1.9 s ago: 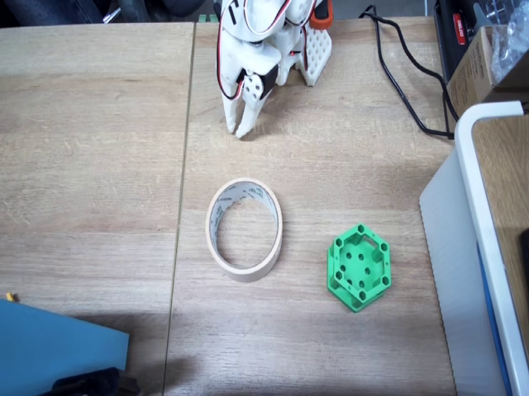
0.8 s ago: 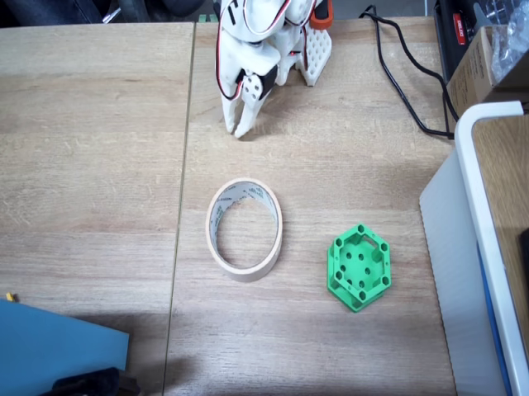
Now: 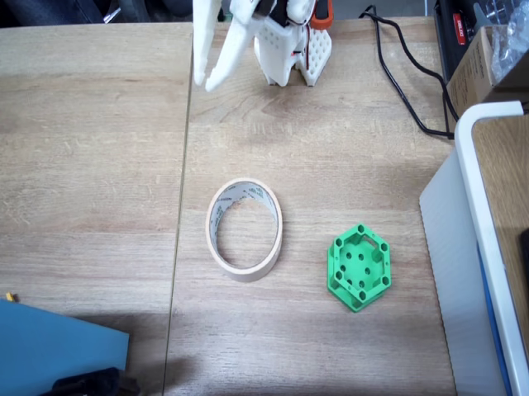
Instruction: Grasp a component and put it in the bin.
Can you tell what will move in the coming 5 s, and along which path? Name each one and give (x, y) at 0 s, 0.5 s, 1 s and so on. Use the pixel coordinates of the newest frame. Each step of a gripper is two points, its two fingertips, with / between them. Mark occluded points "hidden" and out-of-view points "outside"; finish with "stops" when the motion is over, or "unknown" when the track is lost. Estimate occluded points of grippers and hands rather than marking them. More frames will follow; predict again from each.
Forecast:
green hexagonal component: (359, 268) (359, 268) (359, 268) (359, 268) (359, 268) (357, 268) (354, 268) (351, 267) (349, 263) stops
gripper: (212, 115)/(213, 114) (225, 138)/(226, 137) (267, 194)/(269, 192) (311, 222)/(322, 206) (357, 217)/(365, 194) (365, 214)/(372, 191) (336, 223)/(346, 201) (328, 210)/(339, 188) (326, 206)/(335, 186) (329, 215)/(337, 198) (329, 215)/(331, 211)

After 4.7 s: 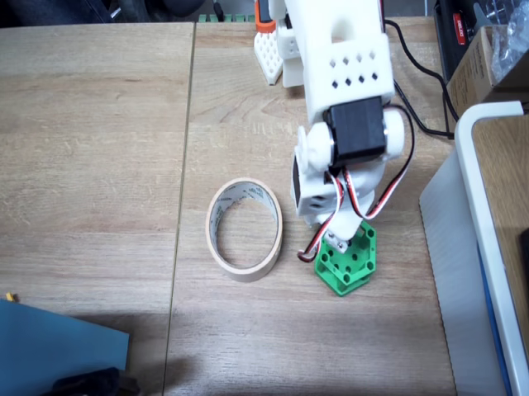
green hexagonal component: (345, 257) (351, 264) (356, 272) (350, 265) (303, 207) (262, 185) (240, 181) (234, 196) (230, 204) (233, 209) (248, 219)
beige masking tape roll: (244, 229) (244, 229) (244, 229) (244, 229) (244, 229) (244, 229) (244, 229) (244, 229) (244, 229) (244, 230) (259, 238)
gripper: (329, 216)/(335, 204) (329, 215)/(331, 212) (339, 238)/(341, 234) (335, 225)/(337, 222) (288, 187)/(290, 184) (244, 173)/(246, 170) (227, 170)/(230, 167) (221, 182)/(224, 180) (217, 191)/(220, 188) (224, 195)/(226, 192) (241, 201)/(244, 198)

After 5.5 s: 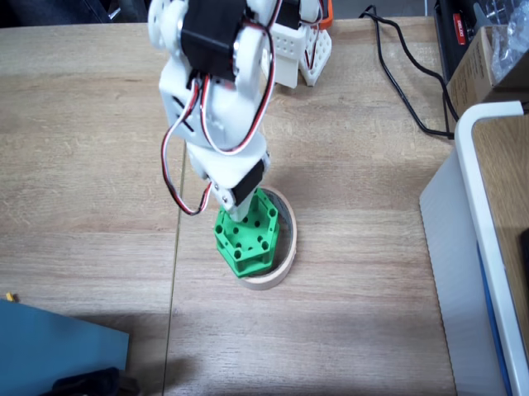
green hexagonal component: (246, 233) (250, 229) (251, 227) (254, 228) (258, 229) (261, 230) (261, 233) stops
gripper: (237, 212)/(239, 209) (238, 211)/(241, 208) (241, 208)/(243, 204) (254, 210)/(259, 202) (254, 211)/(261, 199) (247, 191)/(255, 180) (243, 181)/(252, 170) (203, 158)/(215, 151) (209, 125)/(217, 119) (218, 130)/(225, 124) (197, 158)/(204, 154)

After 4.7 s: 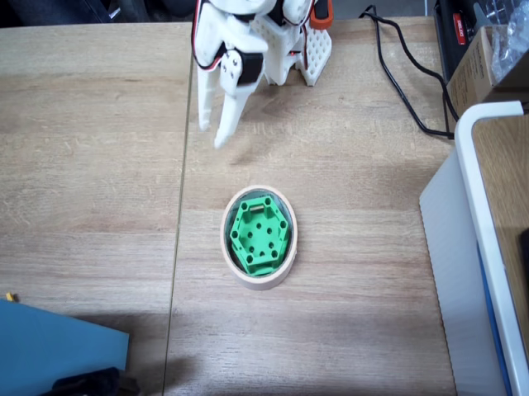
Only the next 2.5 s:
gripper: (203, 145)/(210, 140) (208, 153)/(215, 148) (219, 144)/(222, 141) (217, 144)/(218, 143) (235, 132)/(235, 131) (242, 125)/(243, 124)

